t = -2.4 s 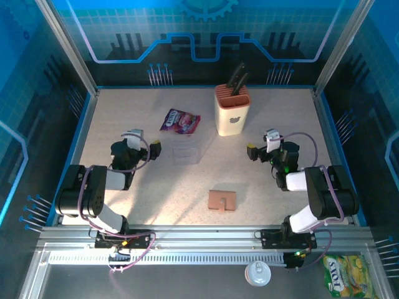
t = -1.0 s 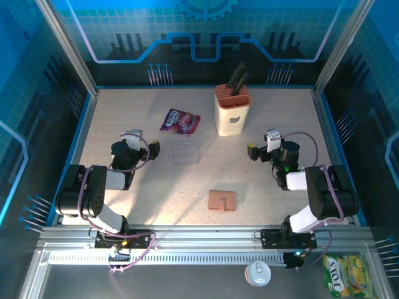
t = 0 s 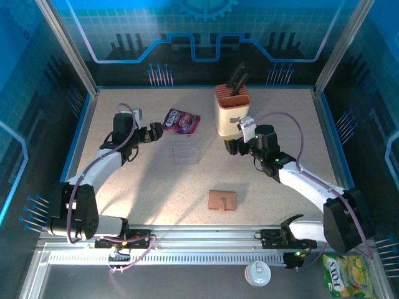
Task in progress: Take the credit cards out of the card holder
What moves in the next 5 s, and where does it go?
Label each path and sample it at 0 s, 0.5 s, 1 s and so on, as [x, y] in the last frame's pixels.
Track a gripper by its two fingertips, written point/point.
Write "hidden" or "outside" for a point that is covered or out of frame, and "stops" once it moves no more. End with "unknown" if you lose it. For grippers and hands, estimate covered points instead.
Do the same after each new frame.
brown leather card holder: [222, 201] [222, 201] [222, 201] [222, 199] [222, 194] [221, 186] [218, 179] [214, 177] [213, 177] [211, 180] [208, 184]
robot's left gripper: [140, 131]/[159, 127] [161, 144]/[175, 138] [164, 146]/[179, 139] [163, 148]/[178, 141] [164, 148]/[179, 141] [165, 151]/[180, 145] [166, 153]/[182, 146] [166, 154]/[181, 148] [167, 155]/[182, 149] [169, 158]/[184, 152] [174, 170]/[188, 162]
robot's right gripper: [228, 139]/[246, 130] [214, 147]/[229, 143] [204, 182]/[219, 176] [207, 223]/[225, 216] [209, 213]/[228, 209] [207, 193]/[228, 190] [207, 177]/[228, 177] [202, 174]/[223, 173] [206, 178]/[224, 176] [204, 182]/[221, 179] [203, 189]/[219, 186]

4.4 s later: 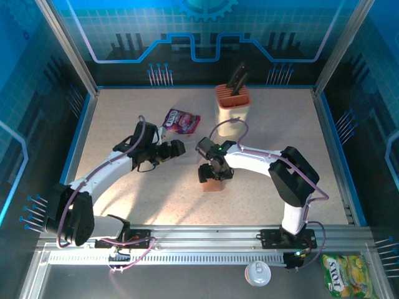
robot's left gripper: [169, 157]/[184, 151] [173, 169]/[187, 161] [182, 177]/[196, 170] [193, 182]/[202, 178] [199, 187]/[203, 185] [201, 189]/[205, 187] [196, 188]/[199, 186] [198, 190]/[201, 189] [200, 191]/[202, 190] [197, 187]/[199, 186] [196, 187]/[199, 186]
robot's right gripper: [205, 179]/[222, 177] [203, 189]/[219, 186] [210, 186]/[227, 184] [217, 183]/[232, 182] [217, 182]/[228, 182] [214, 181]/[222, 181] [208, 180]/[215, 180] stops

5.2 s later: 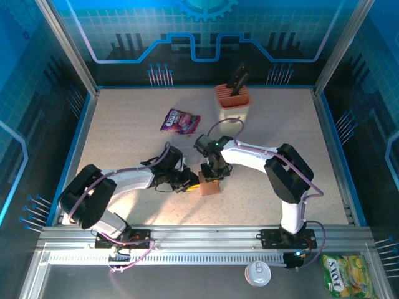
brown leather card holder: [209, 183] [209, 183] [209, 183] [209, 183] [209, 183] [209, 183] [207, 182] [202, 181] stops
robot's left gripper: [197, 186]/[199, 185] [204, 184]/[206, 182] [204, 185]/[206, 184] [204, 185]/[207, 183] [204, 185]/[207, 183] [204, 184]/[207, 182] [199, 176]/[202, 174] [196, 180]/[198, 178] [190, 182]/[192, 181] [180, 189]/[182, 188] [185, 186]/[187, 185]
robot's right gripper: [210, 181]/[214, 181] [210, 181]/[213, 181] [213, 181]/[216, 181] [220, 180]/[225, 179] [219, 178]/[223, 178] [220, 182]/[223, 181] [219, 180]/[221, 180] [212, 178]/[213, 178] [205, 176]/[206, 175] [203, 175]/[205, 175] [212, 175]/[214, 175]

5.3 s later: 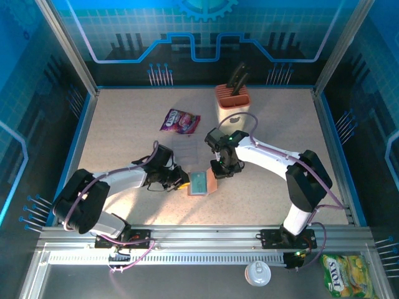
brown leather card holder: [202, 183] [204, 183] [205, 183] [206, 183] [206, 183] [207, 183] [207, 184] stops
robot's right gripper: [221, 178]/[222, 177] [226, 180]/[231, 179] [228, 182]/[239, 179] [229, 182]/[241, 179] [233, 181]/[245, 179] [236, 184]/[247, 182] [236, 184]/[247, 182] [236, 182]/[247, 180] [219, 175]/[229, 173] [214, 180]/[224, 178] [222, 186]/[234, 184]

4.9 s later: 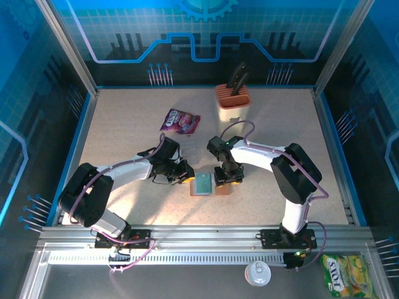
brown leather card holder: [210, 184] [210, 184] [202, 187] stops
green credit card: [203, 183] [202, 183] [195, 187] stops
robot's left gripper: [192, 179]/[194, 177] [191, 179]/[193, 178] [186, 177]/[188, 176] [186, 189]/[188, 187] [190, 190]/[191, 189] [189, 190]/[191, 189] [189, 189]/[190, 188] [189, 189]/[190, 189] [189, 189]/[190, 189] [189, 189]/[190, 189] [191, 186]/[192, 186]
robot's right gripper: [222, 185]/[233, 183] [222, 186]/[232, 185] [214, 189]/[224, 187] [209, 184]/[219, 183] [199, 189]/[207, 189] [198, 185]/[204, 186] [196, 183]/[201, 184] [196, 185]/[201, 186] [198, 186]/[203, 187] [199, 185]/[204, 186] [196, 183]/[201, 184]

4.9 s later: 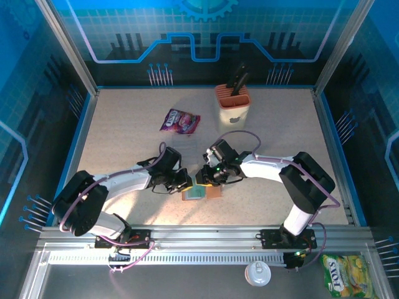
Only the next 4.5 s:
green credit card: [197, 187] [198, 187] [199, 187] [199, 187] [199, 187] [199, 187] [199, 187] [200, 186] [205, 185] [204, 168]
robot's left gripper: [191, 187]/[192, 186] [190, 189]/[190, 189] [190, 189]/[190, 188] [193, 185]/[193, 185] [192, 188]/[193, 187] [192, 188]/[193, 188] [192, 188]/[193, 188] [192, 188]/[193, 188] [192, 188]/[193, 187] [183, 176]/[187, 173]
robot's right gripper: [197, 183]/[202, 184] [198, 186]/[203, 187] [199, 184]/[204, 185] [203, 187]/[208, 188] [204, 185]/[209, 186] [203, 186]/[207, 187] [202, 186]/[205, 187] [204, 186]/[206, 186] [210, 184]/[210, 184] [207, 167]/[208, 167]

